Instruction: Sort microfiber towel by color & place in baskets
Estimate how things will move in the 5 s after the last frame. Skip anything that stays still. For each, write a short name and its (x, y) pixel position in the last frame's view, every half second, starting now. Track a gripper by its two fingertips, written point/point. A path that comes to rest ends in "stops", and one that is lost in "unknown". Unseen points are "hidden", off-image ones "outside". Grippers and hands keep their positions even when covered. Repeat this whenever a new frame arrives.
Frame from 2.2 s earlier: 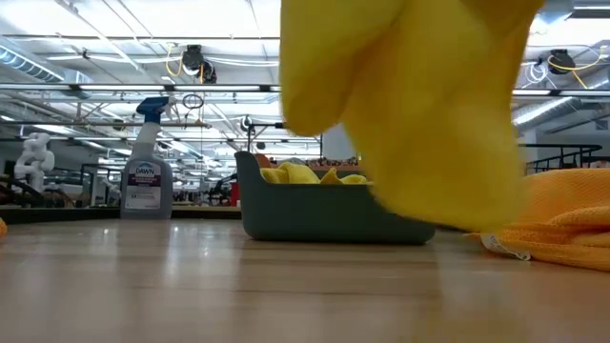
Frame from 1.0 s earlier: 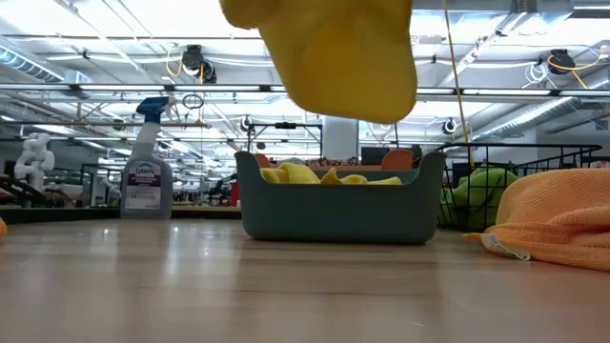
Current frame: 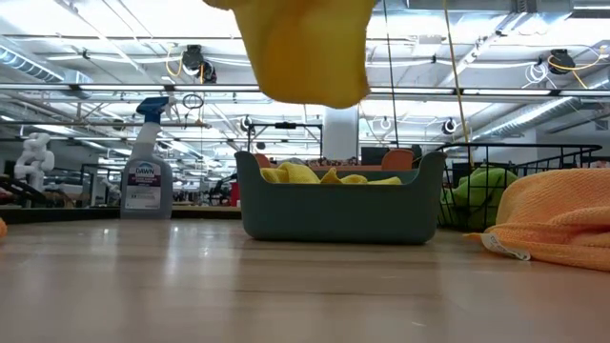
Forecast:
yellow microfiber towel: (300, 24) (319, 14) (324, 38) (322, 31) (319, 24) hidden hidden hidden hidden hidden hidden

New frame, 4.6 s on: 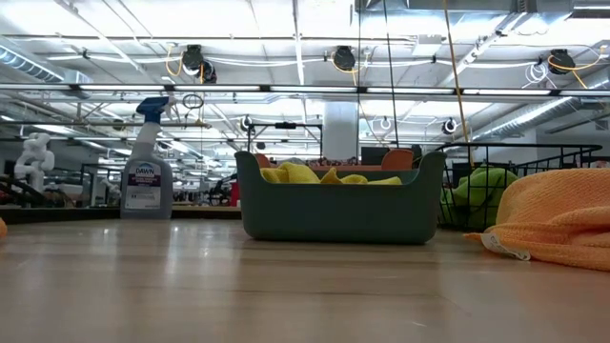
yellow microfiber towel: hidden hidden (381, 167) (393, 170) (402, 188) (402, 210) (412, 218) hidden hidden hidden hidden
robot's right gripper: outside outside (346, 44)/(346, 44) (374, 88)/(374, 90) (401, 121)/(395, 123) (410, 250)/(395, 226) (423, 268)/(419, 265) outside outside outside outside

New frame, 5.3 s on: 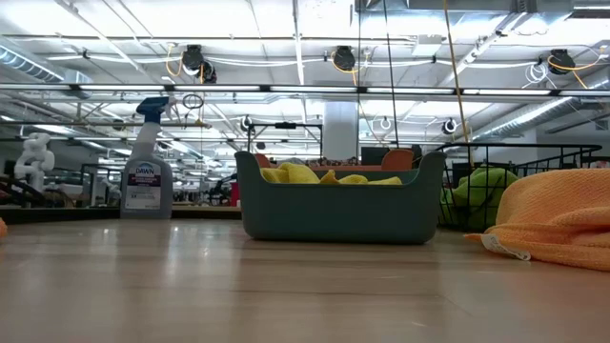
yellow microfiber towel: hidden hidden hidden hidden hidden (341, 87) (336, 109) (332, 131) (329, 150) (339, 174) (340, 169)
robot's right gripper: outside outside outside outside outside (348, 127)/(349, 127) (348, 183)/(353, 181) (372, 118)/(379, 122) (325, 102)/(326, 103) (315, 205)/(315, 205) (325, 151)/(325, 151)

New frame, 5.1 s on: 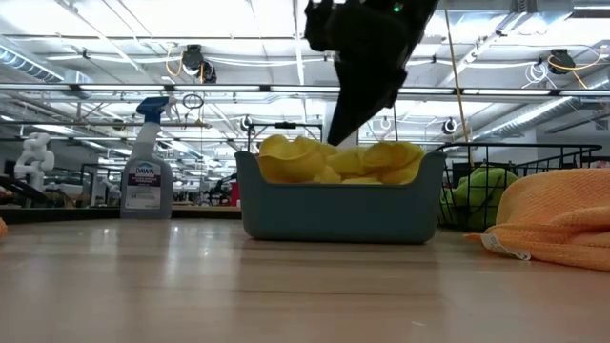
orange microfiber towel: (2, 228) (2, 228) (2, 228) (2, 228) (2, 228) (2, 228) (1, 228) (1, 229) (8, 227) (43, 129) (127, 72)
robot's right gripper: (332, 142)/(332, 142) (367, 182)/(367, 182) (345, 156)/(345, 156) (307, 187)/(307, 187) (312, 153)/(312, 153) (381, 74)/(381, 74) outside outside outside outside outside

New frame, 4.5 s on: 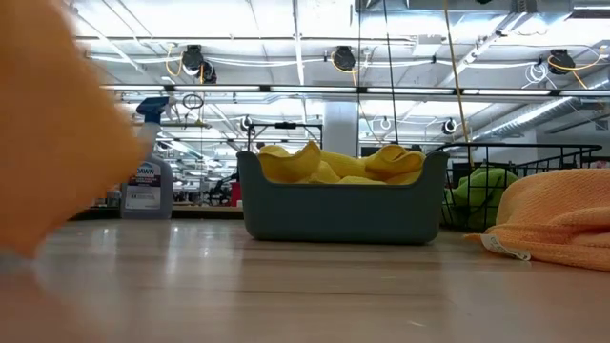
orange microfiber towel: (43, 129) (127, 72) (212, 16) hidden hidden (258, 3) (251, 4) (265, 11) (284, 18) (303, 29) (325, 62)
robot's right gripper: outside outside outside outside outside outside outside outside outside outside (321, 48)/(321, 48)

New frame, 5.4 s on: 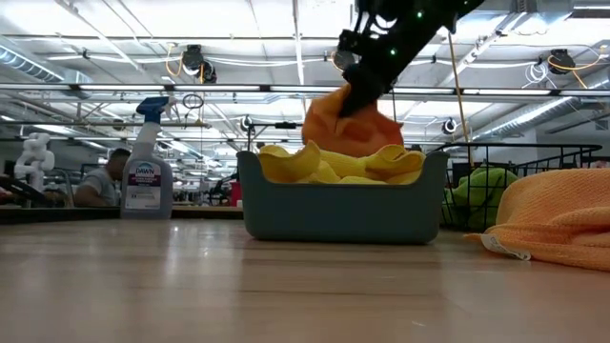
orange microfiber towel: (351, 127) (374, 155) (374, 163) (374, 170) hidden hidden hidden hidden hidden hidden hidden
orange microfiber towel with white tag: (564, 219) (564, 219) (564, 219) (564, 219) (564, 219) (564, 219) (564, 219) (564, 221) (570, 223) (522, 167) (440, 71)
robot's left gripper: outside outside outside outside outside outside outside (231, 4)/outside outside outside outside
robot's right gripper: (341, 113)/(341, 113) (362, 150)/(363, 150) (361, 159)/(368, 156) (369, 160)/(379, 153) (378, 110)/(385, 108) (575, 20)/(533, 56) outside outside outside outside outside

